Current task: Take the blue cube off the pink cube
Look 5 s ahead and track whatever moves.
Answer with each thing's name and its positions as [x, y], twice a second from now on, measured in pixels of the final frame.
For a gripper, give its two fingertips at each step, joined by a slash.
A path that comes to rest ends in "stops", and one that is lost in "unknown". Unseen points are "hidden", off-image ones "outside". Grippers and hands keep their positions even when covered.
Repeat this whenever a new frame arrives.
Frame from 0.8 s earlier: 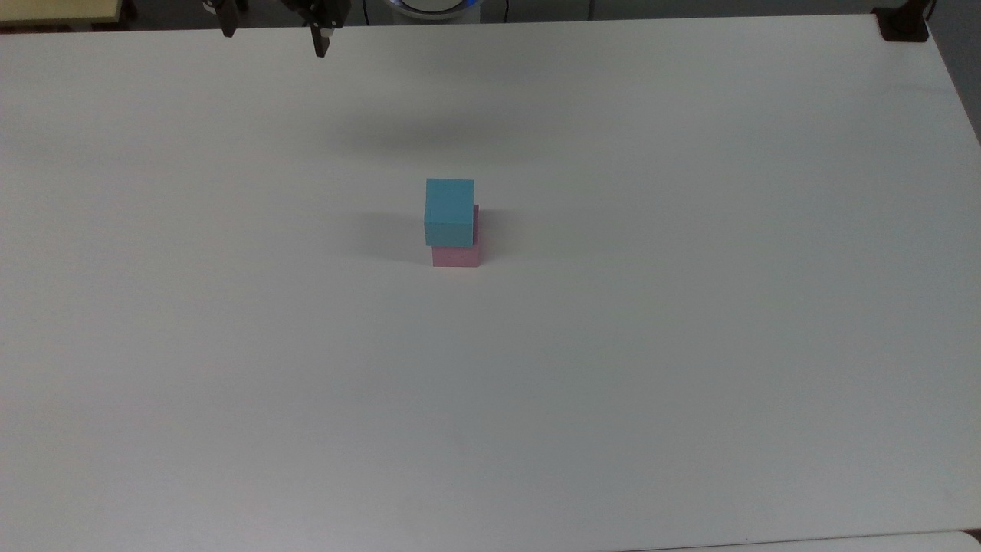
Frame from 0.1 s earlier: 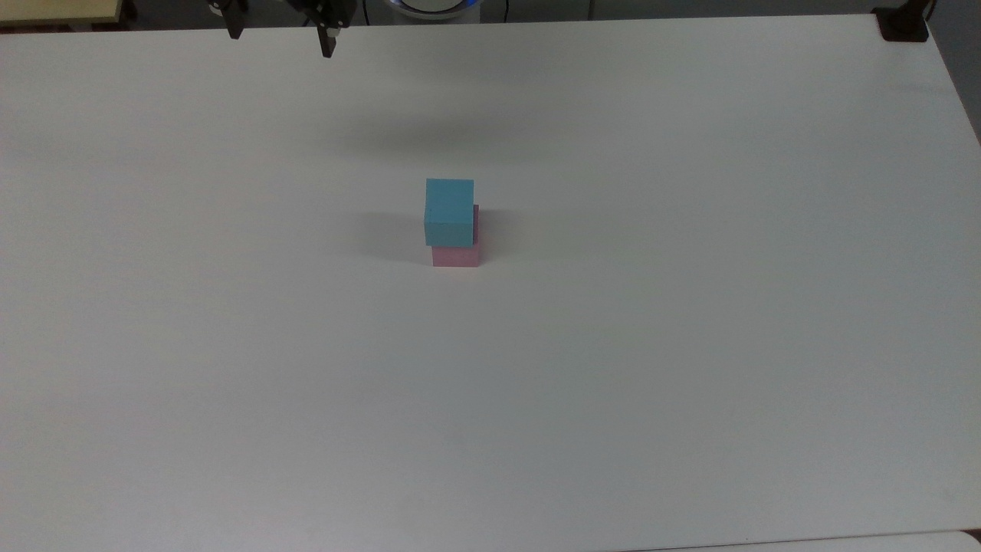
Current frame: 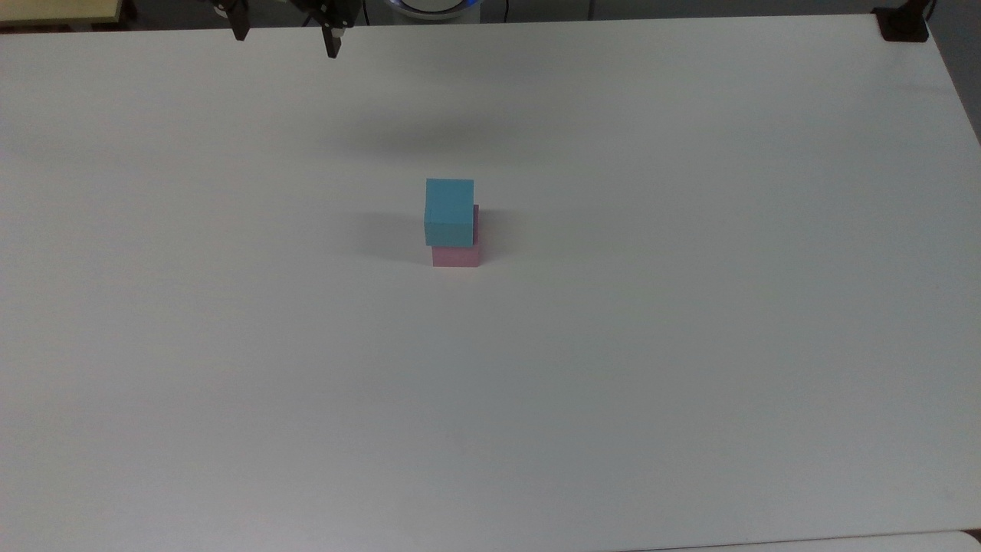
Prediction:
blue cube: [449, 213] [449, 213] [449, 213] [449, 213] [452, 213] [451, 213] [412, 223] [342, 245] [284, 265] stops
gripper: [248, 38]/[330, 52] [302, 90]/[383, 99] [367, 149]/[443, 155] [411, 193]/[482, 202] [418, 202]/[488, 210] [438, 211]/[480, 216] [405, 217]/[448, 221] [302, 244]/[345, 247] [267, 267]/[308, 268] [257, 268]/[321, 270] [230, 234]/[305, 238]

